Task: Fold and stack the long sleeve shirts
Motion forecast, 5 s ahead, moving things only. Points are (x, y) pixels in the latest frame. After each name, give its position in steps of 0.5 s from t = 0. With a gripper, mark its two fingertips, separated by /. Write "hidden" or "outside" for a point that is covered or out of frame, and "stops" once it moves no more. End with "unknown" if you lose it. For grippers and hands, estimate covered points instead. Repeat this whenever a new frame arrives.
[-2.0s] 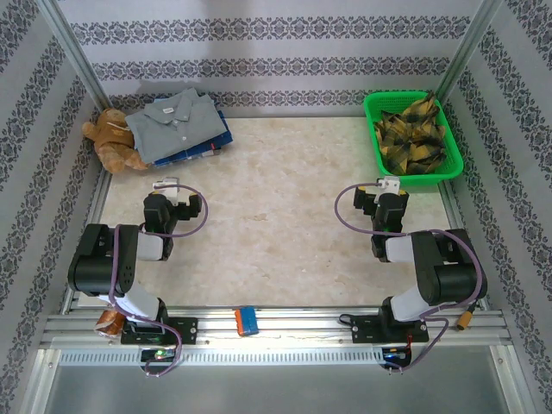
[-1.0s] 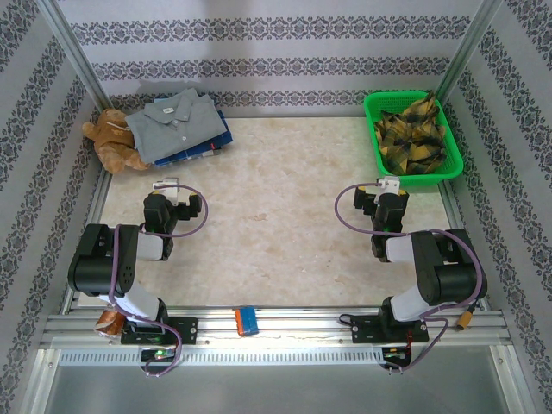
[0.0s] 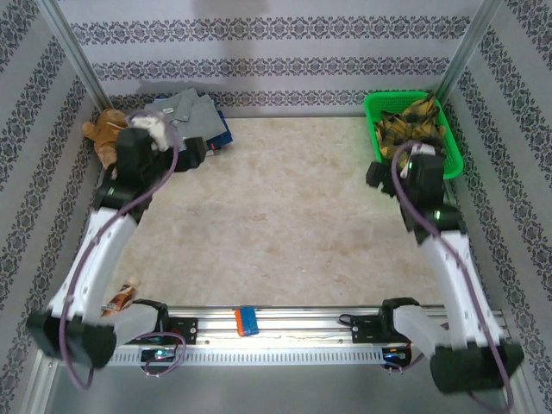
yellow plaid shirt: (411, 138) (410, 139) (409, 140) (364, 120) (318, 107) (315, 144) (311, 181) (308, 211) stops
robot's left gripper: (166, 145)/(199, 142) (249, 151)/(278, 156) (235, 172)/(264, 173) (214, 153)/(240, 144) (158, 76)/(184, 61) (166, 146)/(191, 133) (232, 180)/(258, 171) (276, 187)/(299, 180) (279, 198)/(299, 191) (272, 181)/(295, 173) (260, 173)/(283, 169)
robot's right gripper: (377, 168)/(409, 179) (397, 129)/(422, 144) (401, 149)/(401, 149) (387, 43)/(388, 44) outside (316, 175)/(323, 180) (325, 204)/(349, 215) (343, 201)/(370, 211) (343, 197)/(369, 207) (344, 195)/(368, 205) (345, 191)/(369, 201)

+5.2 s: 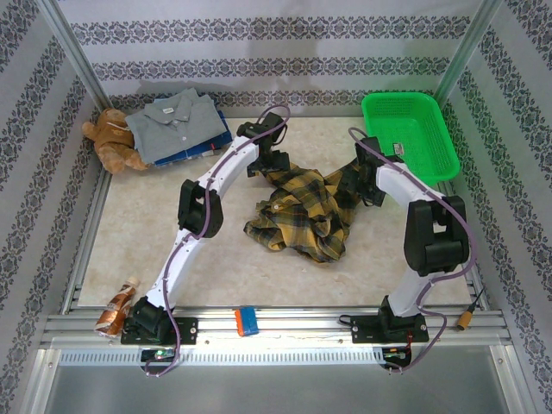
yellow plaid shirt: (308, 211) (308, 211) (308, 209) (300, 182) (280, 166) (254, 168) (245, 179) (261, 201) (267, 210) stops
robot's left gripper: (257, 174)/(281, 170) (257, 178)/(278, 175) (263, 175)/(264, 175) (247, 118)/(248, 118) (175, 30)/(176, 29) (15, 73)/(16, 72) (50, 138)/(51, 137) (121, 197)/(147, 175) (173, 244)/(204, 230) (182, 258)/(205, 241) (180, 250)/(188, 241)
robot's right gripper: (346, 189)/(370, 199) (348, 190)/(371, 201) (353, 190)/(362, 193) (361, 178)/(361, 178) (396, 86)/(396, 87) (421, 79)/(421, 79) (428, 122)/(428, 123) (380, 173)/(404, 185) (311, 232)/(336, 228) (313, 238)/(337, 234) (316, 231)/(326, 229)

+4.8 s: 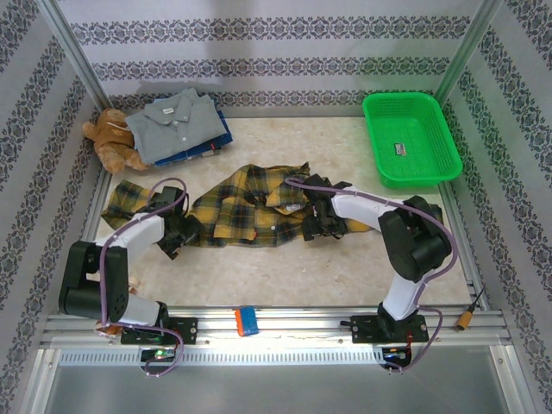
yellow plaid shirt: (267, 210) (264, 204) (263, 191) (172, 143) (197, 159) (228, 193) (228, 192) (228, 191) (237, 198) (246, 205) (250, 213)
robot's left gripper: (180, 249)/(198, 232) (184, 225)/(185, 225) (158, 136)/(158, 136) outside (222, 37)/(223, 37) (238, 107)/(265, 99) (165, 196)/(187, 180) (178, 204)/(191, 191) (179, 213)/(189, 202) (178, 222)/(188, 211) (179, 235)/(190, 223)
robot's right gripper: (312, 236)/(334, 232) (318, 225)/(319, 225) (287, 203)/(288, 203) (206, 170)/(207, 170) (261, 186)/(264, 189) (307, 183)/(324, 194) (256, 184)/(276, 185) (251, 177)/(265, 179) (286, 170)/(287, 171) (354, 203)/(360, 210) (335, 176)/(356, 186)

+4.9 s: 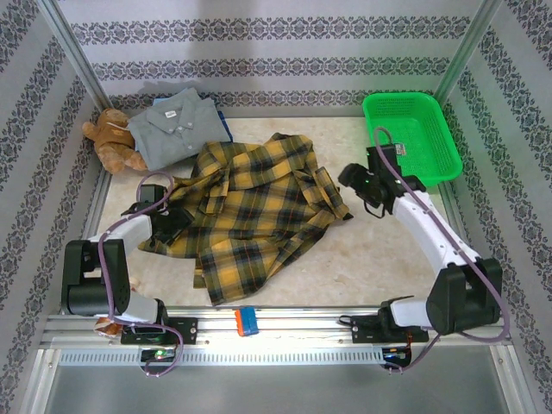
yellow plaid shirt: (250, 213) (250, 214) (253, 215) (260, 218) (266, 221) (268, 221) (267, 221) (264, 220) (265, 221) (265, 221) (266, 217)
robot's left gripper: (179, 234)/(190, 222) (179, 235)/(191, 223) (180, 245)/(192, 232) (181, 240)/(198, 221) (195, 196)/(220, 191) (213, 192)/(237, 201) (206, 180)/(211, 183) (159, 168)/(170, 170) (176, 163)/(203, 160) (236, 208)/(260, 213) (251, 166)/(253, 166)
robot's right gripper: (347, 178)/(366, 192) (320, 189)/(340, 191) (367, 181)/(367, 182) (374, 171)/(397, 178) (320, 174)/(347, 178) (300, 193)/(324, 197) (286, 207)/(306, 210) (301, 221)/(321, 222) (311, 224)/(333, 226) (309, 217)/(332, 219) (307, 218)/(330, 220)

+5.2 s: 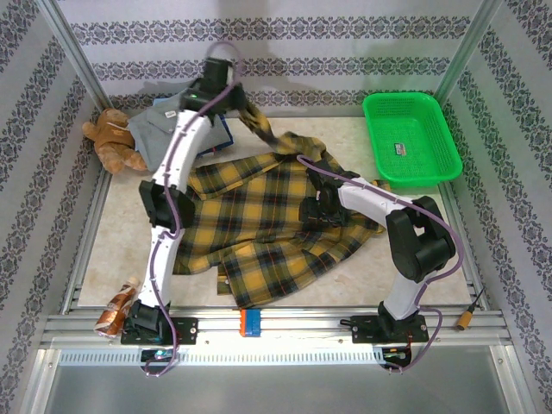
yellow plaid shirt: (267, 215) (267, 210) (267, 210) (270, 209) (275, 205) (276, 203) (277, 203) (275, 203) (271, 197) stops
blue and orange block: (250, 323) (250, 323) (250, 323) (255, 322) (266, 321) stops
robot's left gripper: (237, 99)/(239, 99) (203, 92)/(223, 74) (200, 198)/(225, 186) (204, 219)/(227, 209) (200, 202)/(223, 193) (198, 191)/(222, 180) (174, 211)/(200, 198) (168, 228)/(193, 214) (162, 219)/(187, 205) (161, 195)/(186, 179) (158, 219)/(182, 199)
robot's right gripper: (306, 218)/(329, 221) (309, 215)/(332, 218) (315, 265)/(339, 270) (315, 277)/(325, 279) (345, 275)/(346, 275) (352, 275)/(371, 277) (348, 211)/(366, 217) (342, 209)/(354, 215) (335, 174)/(347, 181) (328, 150)/(347, 160) (328, 234)/(346, 243)

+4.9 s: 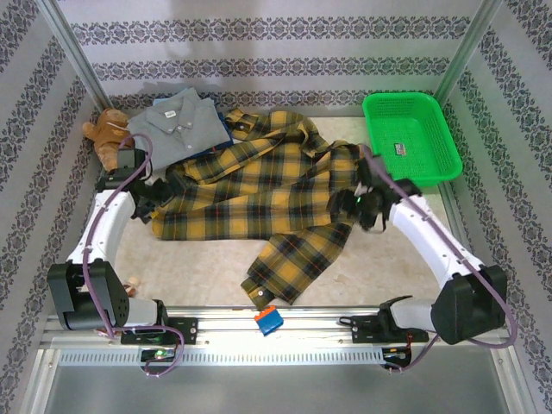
yellow plaid shirt: (270, 195) (270, 195) (270, 196) (271, 198) (271, 198) (272, 203) stops
robot's left gripper: (157, 210)/(181, 190) (154, 231)/(178, 210) (143, 248)/(164, 223) (153, 249)/(165, 232) (157, 250)/(163, 243) (161, 247)/(161, 246) stops
robot's right gripper: (332, 208)/(351, 218) (325, 261)/(336, 267) (328, 263)/(334, 266) (333, 265)/(334, 265) (335, 265)/(335, 265) (359, 265)/(359, 265) (382, 273)/(383, 273) (349, 274)/(362, 281) (345, 281)/(359, 287) (352, 279)/(352, 279) (357, 260)/(358, 261)

